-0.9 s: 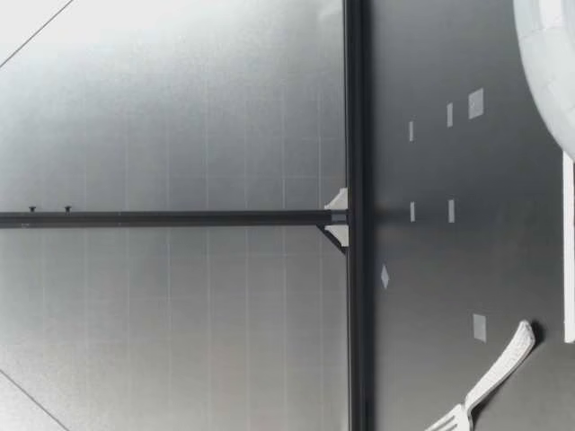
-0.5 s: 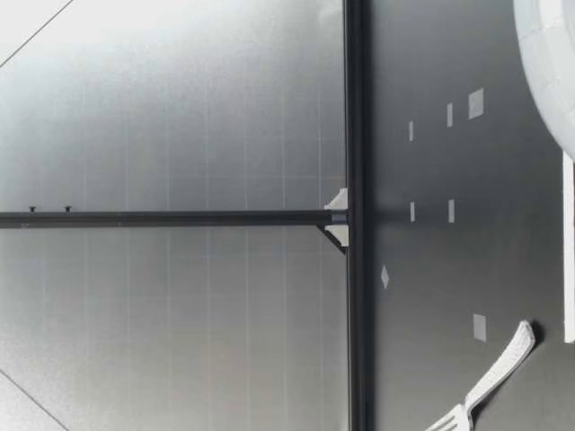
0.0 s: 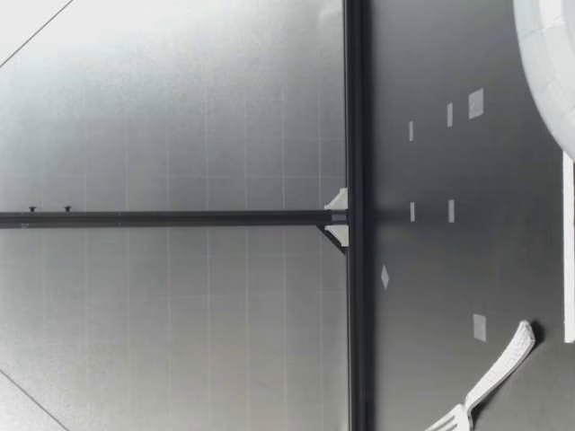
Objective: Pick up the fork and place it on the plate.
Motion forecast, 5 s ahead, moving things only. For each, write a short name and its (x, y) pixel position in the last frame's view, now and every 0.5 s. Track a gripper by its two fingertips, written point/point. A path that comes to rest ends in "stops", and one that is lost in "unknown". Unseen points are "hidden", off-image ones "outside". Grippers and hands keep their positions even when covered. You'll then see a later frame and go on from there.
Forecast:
silver fork: (478, 394) (478, 394) (478, 394) (478, 394) (478, 394) (479, 394) (449, 376) (281, 297) (116, 209) (47, 139) (24, 85)
robot's left gripper: outside outside (365, 399)/outside (430, 387)/outside (438, 384)/outside (446, 383)/(473, 424) (453, 402)/(457, 410) (298, 294)/(295, 296) (55, 180)/(39, 180) (35, 116)/(19, 117) (45, 71)/(29, 71)

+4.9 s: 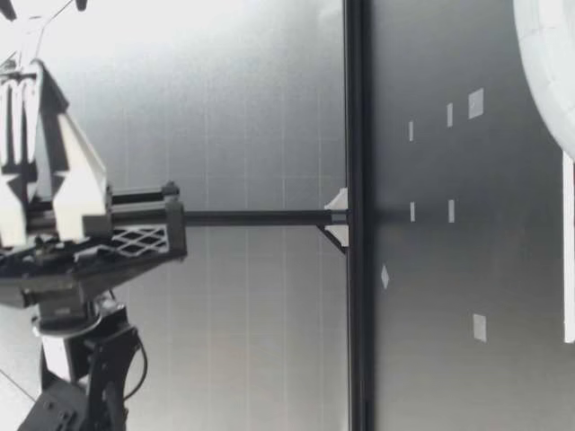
silver fork: (22, 94) (36, 49) (24, 17) (17, 6) hidden hidden hidden hidden hidden hidden hidden
robot's left gripper: (41, 83)/(25, 83) (58, 39)/(43, 39) (53, 17)/(33, 17) (120, 37)/outside (121, 129)/outside (125, 131)/outside (138, 121)/(4, 175) (127, 108)/outside (138, 113)/outside (165, 126)/(5, 215) (177, 136)/(20, 227)

